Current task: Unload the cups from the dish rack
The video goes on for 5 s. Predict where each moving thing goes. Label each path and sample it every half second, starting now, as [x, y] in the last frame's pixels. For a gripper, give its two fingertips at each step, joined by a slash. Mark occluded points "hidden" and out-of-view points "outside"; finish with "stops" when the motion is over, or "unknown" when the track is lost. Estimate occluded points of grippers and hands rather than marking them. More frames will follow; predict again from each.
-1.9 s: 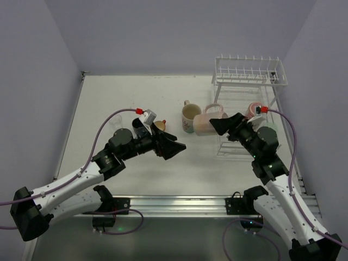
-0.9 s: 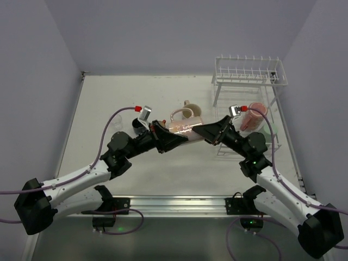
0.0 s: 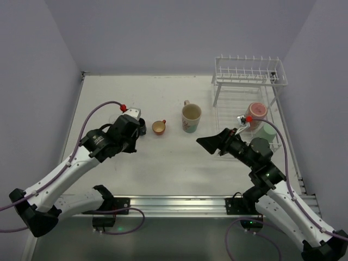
light green cup: [265, 134] [265, 134] [265, 134] hidden hidden [265, 134] [262, 132] [239, 119] [202, 133] [195, 135] [162, 114]
robot's left gripper: [131, 144]/[133, 144] [127, 146]/[130, 147] [119, 142]/[137, 144] [121, 107]/[140, 112] [144, 135]/[156, 150] [144, 136]/[157, 152] [146, 136]/[159, 151] [165, 134]/[175, 146] [188, 138]/[192, 144] [192, 138]/[192, 139] [168, 118]/[169, 118]
robot's right gripper: [197, 139]/[206, 138] [201, 142]/[210, 139] [202, 142]/[213, 140] [225, 123]/[243, 127] [261, 121]/[281, 132] [262, 122]/[278, 132] [266, 120]/[279, 128] [243, 112]/[254, 115] [213, 126]/[215, 125] [205, 132]/[206, 130] [206, 133]/[215, 132]

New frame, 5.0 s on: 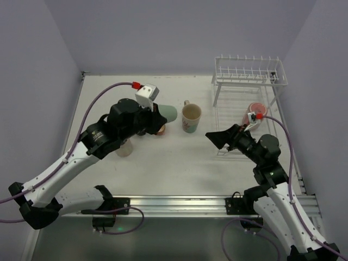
light green cup: [162, 114] hidden [145, 150] stops
coral patterned mug: [254, 116] [254, 116] [254, 116] [254, 116] [254, 116] [254, 116] [254, 116] [250, 119] [232, 124] [214, 129] [204, 131]
robot's left gripper: [165, 120]/[167, 120] [150, 152]/[151, 153] [147, 153]/[154, 157] [143, 136]/[161, 145] [146, 126]/[163, 137] [150, 126]/[165, 140] [151, 127]/[166, 142] [156, 128]/[170, 142] [176, 127]/[186, 139] [189, 126]/[198, 132] [196, 132]/[202, 137]
robot's right gripper: [207, 133]/[216, 132] [209, 137]/[221, 136] [211, 135]/[224, 135] [221, 125]/[238, 128] [244, 117]/[263, 125] [250, 108]/[268, 116] [250, 103]/[268, 111] [250, 109]/[267, 116] [233, 111]/[245, 116] [215, 125]/[218, 125] [213, 124]/[214, 125]

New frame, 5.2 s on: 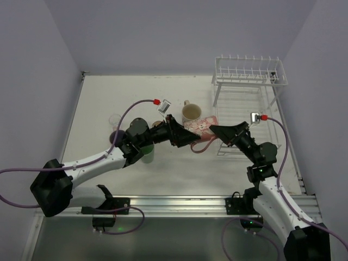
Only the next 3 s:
coral patterned mug: [202, 131] [190, 130] [178, 134] [177, 145] [176, 148] stops
robot's left gripper: [196, 133]/[200, 137] [186, 129]/[187, 130] [179, 140]/[181, 141] [178, 155]/[179, 156] [175, 150]/[181, 157] [177, 132]/[192, 146] [132, 96]/[153, 110]
robot's right gripper: [210, 126]/[211, 127] [205, 132]/[210, 132] [223, 129]/[236, 131] [224, 130]/[239, 132] [226, 131]/[241, 132] [238, 127]/[254, 128] [272, 130]/[289, 132]

